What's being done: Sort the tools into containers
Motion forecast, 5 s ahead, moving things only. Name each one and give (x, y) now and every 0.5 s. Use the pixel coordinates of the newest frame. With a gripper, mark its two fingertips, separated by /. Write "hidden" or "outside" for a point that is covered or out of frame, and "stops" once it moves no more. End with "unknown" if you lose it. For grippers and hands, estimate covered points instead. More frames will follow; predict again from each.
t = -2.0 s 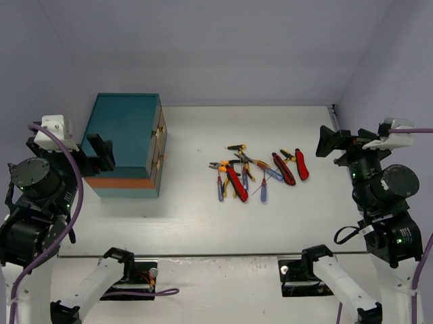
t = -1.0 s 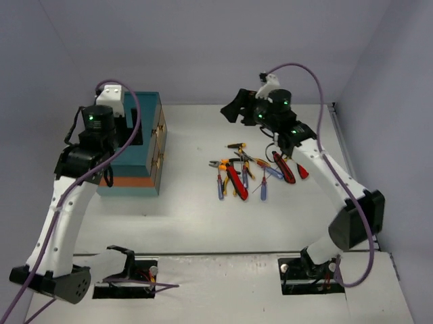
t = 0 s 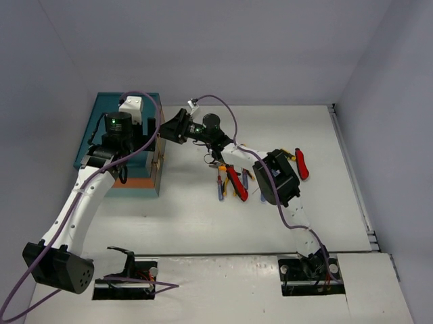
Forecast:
wide clear drawer: (125, 134) (126, 134) (128, 134) (138, 135) (147, 135) (154, 134) (160, 134) (165, 134) stops
robot's left gripper: (125, 136)/(150, 138) (126, 140)/(150, 142) (127, 141)/(151, 142) (136, 141)/(159, 143) (130, 132)/(153, 134) (124, 136)/(148, 137) (123, 136)/(147, 137) (122, 131)/(147, 132) (120, 137)/(147, 141) (121, 142)/(148, 146) (123, 143)/(149, 147)
robot's right gripper: (156, 131)/(160, 136) (155, 136)/(157, 138) (161, 136)/(162, 137) (172, 137)/(173, 139) (183, 134)/(184, 136) (186, 134)/(187, 136) (190, 135)/(192, 136) (215, 126)/(224, 128) (241, 155)/(247, 155) (245, 171)/(247, 171) (246, 169)/(246, 169)

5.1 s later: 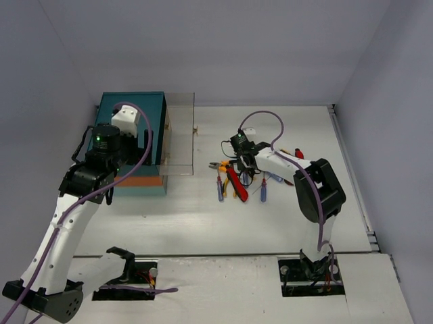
black and yellow T-handle hex key: (239, 159) (242, 145) (239, 103) (205, 96) (181, 106) (178, 118) (176, 126) stops
blue-handled screwdriver: (264, 188) (264, 188) (264, 188) (264, 188) (264, 188) (264, 188) (264, 188) (264, 188) (264, 188) (264, 188) (271, 194)
robot's left gripper: (123, 142)/(149, 147) (124, 142)/(150, 147) (124, 142)/(150, 147) (122, 142)/(148, 146) (114, 145)/(142, 149) (114, 146)/(141, 150) (114, 145)/(142, 149) (123, 143)/(149, 147) stops
robot's right gripper: (247, 168)/(247, 168) (248, 159)/(248, 159) (240, 114)/(240, 114) (201, 114)/(201, 114) (180, 119)/(180, 119) (167, 124)/(177, 127) (199, 119)/(213, 119) (285, 145)/(293, 149) (286, 160)/(291, 163) (286, 160)/(289, 162) (287, 156)/(287, 156)

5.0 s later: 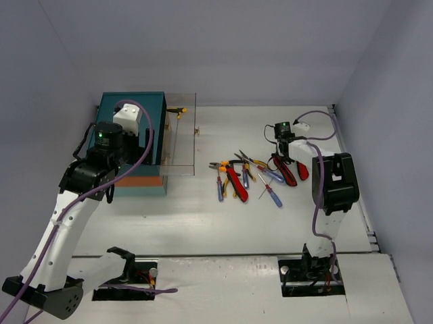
wide clear drawer: (166, 134) (166, 134) (166, 134) (166, 134) (166, 134) (166, 134) (166, 134) (166, 134) (162, 134) (143, 134) (131, 133)
black and yellow T-handle hex key: (176, 126) (176, 126) (176, 126) (176, 126) (176, 126) (176, 126) (176, 126) (175, 126) (173, 126) (159, 126) hidden
black and yellow T-handle hex key: (279, 166) (274, 147) (254, 124) (197, 96) (184, 108) (186, 128) (185, 130) (185, 130) (182, 130) (168, 130) hidden
red and black utility knife: (285, 170) (283, 185) (280, 191) (280, 191) (280, 191) (280, 191) (280, 191) (280, 191) (280, 191) (280, 191) hidden
blue-handled screwdriver: (272, 193) (263, 201) (258, 208) stops
large blue-handled screwdriver: (271, 173) (251, 182) (252, 186) stops
robot's left gripper: (123, 142)/(149, 147) (122, 142)/(149, 147) (119, 142)/(146, 147) (118, 142)/(145, 147) (116, 142)/(143, 147) (118, 141)/(145, 145) (109, 124)/(136, 124) (64, 118)/(89, 111) (82, 120)/(105, 115) (98, 119)/(120, 116) (98, 120)/(121, 116)
robot's right gripper: (287, 157)/(288, 157) (286, 136)/(287, 136) (268, 103)/(269, 104) (200, 81)/(201, 81) (181, 99)/(182, 100) (181, 104)/(188, 106) (224, 108)/(229, 109) (207, 131)/(212, 131) (194, 134)/(199, 134) (175, 135)/(181, 135) (165, 141)/(173, 140)

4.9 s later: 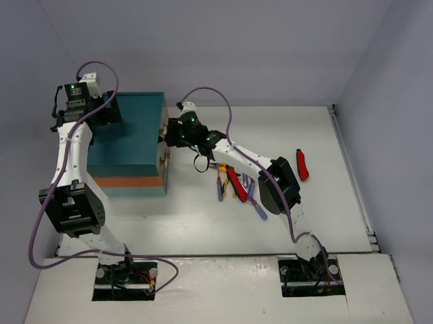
small clear drawer: (136, 163) (136, 163) (136, 163) (136, 163) (136, 163) (141, 163) (158, 163) (166, 163) (171, 163) stops
robot's left gripper: (98, 120)/(120, 116) (98, 120)/(120, 116) (112, 99)/(138, 101) (132, 131)/(155, 137) (131, 133)/(155, 139) (130, 133)/(154, 139) (130, 133)/(154, 139) (130, 133)/(154, 139) (129, 131)/(153, 136) (120, 131)/(147, 136) (120, 139)/(147, 145)
robot's right gripper: (165, 140)/(173, 139) (169, 144)/(176, 143) (181, 141)/(186, 141) (164, 160)/(170, 161) (163, 160)/(165, 161) (167, 160)/(169, 161) (185, 160)/(186, 161) (192, 159)/(193, 160) (210, 150)/(218, 151) (229, 170)/(238, 168) (237, 188)/(248, 185)

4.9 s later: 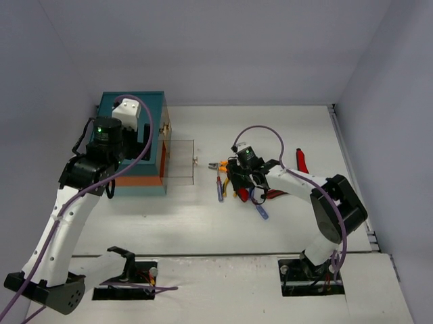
red utility knife: (237, 184) (238, 184) (238, 184) (240, 174) (229, 149) (197, 149) (186, 144) (176, 147) (181, 150) (186, 154) (184, 165)
robot's left gripper: (119, 138)/(146, 143) (122, 141)/(148, 146) (124, 141)/(150, 147) (124, 142)/(150, 147) (125, 141)/(151, 147) (124, 139)/(150, 145) (122, 139)/(149, 145) (122, 139)/(148, 144) (126, 140)/(151, 146) (131, 141)/(156, 147) (131, 140)/(155, 146)
robot's right gripper: (237, 186)/(247, 183) (239, 189)/(245, 187) (237, 192)/(246, 188) (240, 190)/(246, 187) (234, 161)/(241, 157) (196, 151)/(202, 147) (183, 151)/(189, 148) (173, 153)/(179, 150) (178, 158)/(184, 156) (185, 160)/(192, 157) (183, 168)/(190, 162)

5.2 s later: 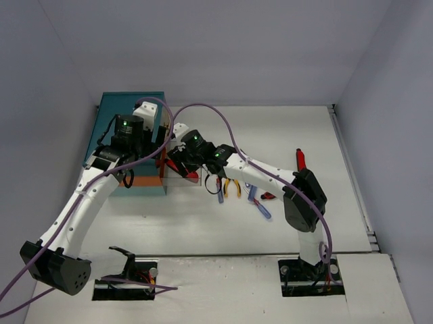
red utility knife: (302, 165) (302, 165) (302, 165) (304, 164) (271, 149) (203, 150) (184, 159) stops
robot's right gripper: (181, 167)/(191, 158) (246, 138)/(261, 136) (299, 161)/(312, 165) (302, 165)/(306, 166) (267, 146)/(273, 145) (183, 137)/(189, 133) (183, 160)/(188, 157) (209, 144)/(221, 139) (272, 175)/(285, 176) (277, 203)/(291, 205) (271, 195)/(283, 198)

